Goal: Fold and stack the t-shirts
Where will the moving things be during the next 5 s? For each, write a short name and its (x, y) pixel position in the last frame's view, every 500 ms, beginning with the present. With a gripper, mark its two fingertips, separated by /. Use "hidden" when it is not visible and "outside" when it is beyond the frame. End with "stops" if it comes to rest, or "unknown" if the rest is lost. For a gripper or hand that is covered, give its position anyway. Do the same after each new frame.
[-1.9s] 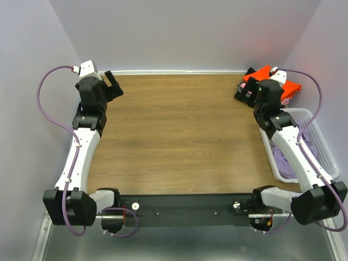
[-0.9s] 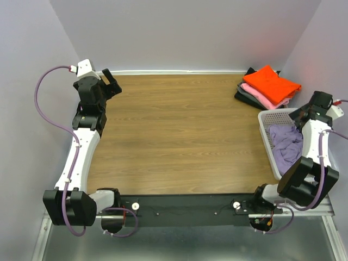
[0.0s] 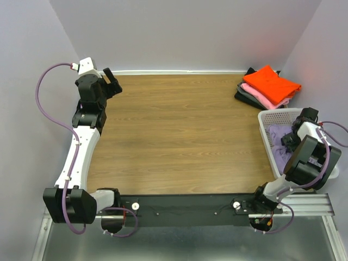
lavender t-shirt: (295, 151) (295, 139) (299, 94) (254, 64) (208, 85) (199, 113) stops
robot's left gripper: (99, 86)/(116, 80) (100, 86)/(116, 80) (102, 87)/(118, 81) (102, 85)/(119, 79) (100, 88)/(117, 82) (139, 105)/(154, 103) (163, 110)/(172, 110) (167, 114)/(174, 114) (171, 115)/(171, 115) (171, 115)/(171, 115) (168, 110)/(168, 110)
robot's right gripper: (285, 147)/(287, 151) (304, 123)/(304, 123) (330, 71)/(330, 71) (273, 16)/(273, 16) (226, 57)/(236, 63) (221, 94)/(235, 102) (204, 98)/(218, 104) (203, 99)/(217, 105) (201, 97)/(214, 103) (186, 99)/(199, 101) (194, 109)/(194, 109)

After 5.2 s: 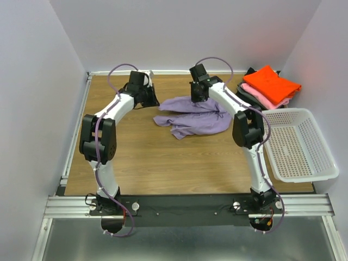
lavender t-shirt: (198, 116) (186, 105) (179, 97) (193, 122) (192, 126) (194, 128) (194, 128) (194, 128) (196, 128) (200, 123) (202, 119)
robot's left gripper: (159, 104)/(159, 104) (133, 48)/(133, 48) (99, 67)/(99, 67) (106, 79)/(106, 79) (115, 90)/(118, 88) (126, 113)/(136, 108) (110, 116)/(120, 110) (106, 119)/(117, 113) (105, 120)/(115, 114) (122, 115)/(133, 112) (154, 124)/(162, 124)
robot's right gripper: (195, 102)/(195, 102) (222, 59)/(222, 59) (249, 72)/(249, 72) (243, 104)/(243, 104) (231, 101)/(240, 105) (178, 115)/(189, 114) (142, 145)/(150, 139) (138, 147)/(147, 138) (148, 137)/(148, 137) (187, 99)/(187, 99) (217, 103)/(217, 103)

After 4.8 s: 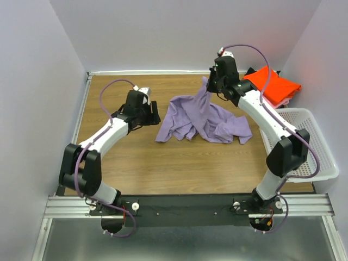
lavender t-shirt: (202, 119) (203, 121) (203, 122) (203, 122) (203, 122) (203, 121) (177, 82) (172, 74) (180, 110) (182, 115) (182, 115)
robot's left gripper: (149, 120)/(160, 120) (157, 125)/(165, 125) (154, 132)/(163, 132) (153, 135)/(160, 135) (154, 138)/(158, 138) (152, 131)/(152, 131) (116, 36)/(116, 36) (92, 48)/(92, 48) (124, 111)/(124, 111) (129, 118)/(129, 118) (130, 119)/(130, 119)
robot's right gripper: (208, 85)/(208, 85) (223, 104)/(223, 104) (226, 103)/(226, 103) (227, 104)/(227, 104) (228, 104)/(228, 104) (231, 101)/(231, 101) (244, 46)/(244, 46) (259, 42)/(259, 42) (234, 118)/(249, 123) (225, 135)/(235, 137) (225, 146)/(232, 148)

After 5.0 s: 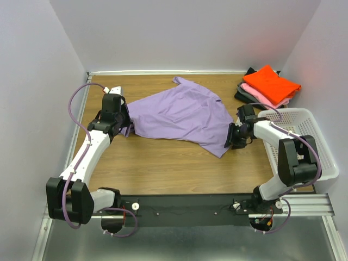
lavender t-shirt: (182, 115) (182, 115) (183, 115) (183, 115) (183, 115) (182, 112) (178, 94) (183, 71) (188, 81) (188, 102) (191, 77)
robot's left gripper: (130, 119)/(130, 119) (130, 120)/(130, 120) (130, 120)/(130, 120) (130, 120)/(130, 120) (131, 120)/(131, 120) (130, 118)/(130, 118) (120, 69)/(120, 69) (98, 38)/(98, 38) (71, 49)/(71, 49) (109, 43)/(109, 43) (111, 38)/(111, 38)
robot's right gripper: (225, 146)/(232, 148) (227, 144)/(227, 144) (233, 137)/(233, 137) (232, 140)/(233, 140) (232, 141)/(234, 141) (234, 136)/(234, 136) (246, 71)/(246, 71) (268, 31)/(268, 31) (316, 6)/(316, 6) (280, 9)/(280, 9) (275, 11)/(275, 11)

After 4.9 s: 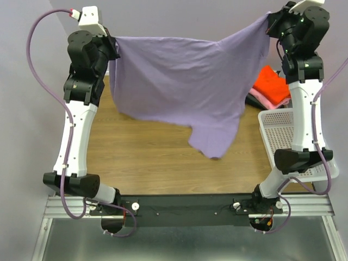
lavender t-shirt: (189, 83) (201, 53) (194, 88) (188, 122) (183, 127) (182, 129) (182, 128) (180, 123) (178, 117) stops
robot's left gripper: (113, 38)/(113, 38) (94, 44)/(94, 44) (85, 45)/(85, 45) (116, 75)/(116, 75) (106, 78)/(122, 76) (133, 113)/(148, 110) (135, 121)/(149, 116) (132, 116)/(146, 110) (131, 106)/(144, 101) (122, 103)/(136, 98) (110, 138)/(123, 127)
robot's right gripper: (271, 14)/(271, 14) outside outside (241, 31)/(241, 31) (208, 74)/(223, 76) (212, 94)/(227, 96) (210, 109)/(224, 110) (206, 109)/(220, 111) (201, 98)/(214, 100) (200, 98)/(212, 100) (202, 88)/(216, 91)

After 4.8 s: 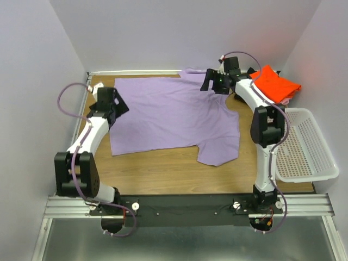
robot's left gripper: (109, 118)/(123, 109) (112, 152)/(122, 140) (110, 156)/(116, 146) (114, 151)/(114, 151) (110, 141)/(110, 141) stops
robot's right gripper: (201, 90)/(214, 93) (205, 96)/(218, 99) (208, 99)/(222, 102) (209, 101)/(223, 104) (215, 122)/(231, 125) (224, 145)/(240, 148) (223, 155)/(238, 159) (225, 157)/(231, 158) (222, 138)/(224, 139) (221, 142)/(231, 145) (221, 150)/(233, 153)

